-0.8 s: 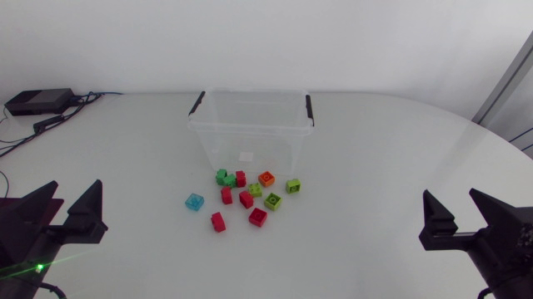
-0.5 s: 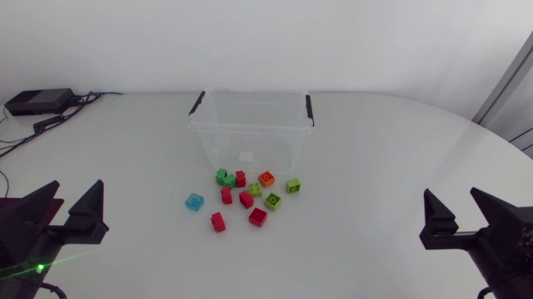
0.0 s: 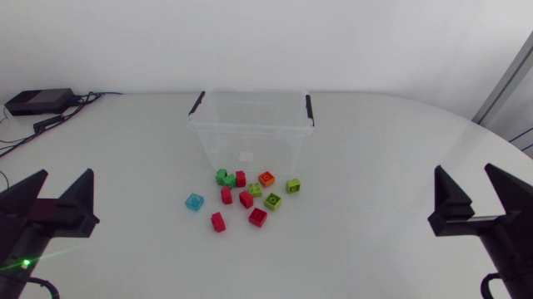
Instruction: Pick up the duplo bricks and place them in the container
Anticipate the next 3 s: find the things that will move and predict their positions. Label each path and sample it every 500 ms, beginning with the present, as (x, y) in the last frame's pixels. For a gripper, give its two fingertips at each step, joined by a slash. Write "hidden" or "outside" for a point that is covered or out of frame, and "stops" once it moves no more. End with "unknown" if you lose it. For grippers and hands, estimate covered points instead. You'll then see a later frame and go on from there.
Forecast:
light blue duplo brick: (194, 202) (194, 202) (194, 202) (194, 202) (193, 194) (189, 155) (184, 116)
robot's left gripper: (50, 173)/(99, 174) (98, 150)/(140, 152) (155, 196)/(186, 205) (182, 199)/(207, 210) (192, 200)/(202, 204) (184, 161)/(194, 165) (182, 114)/(193, 115)
robot's right gripper: (429, 170)/(481, 168) (396, 147)/(442, 141) (357, 197)/(393, 187) (337, 209)/(368, 194) (308, 203)/(337, 188) (288, 202)/(314, 190) (285, 200)/(306, 191)

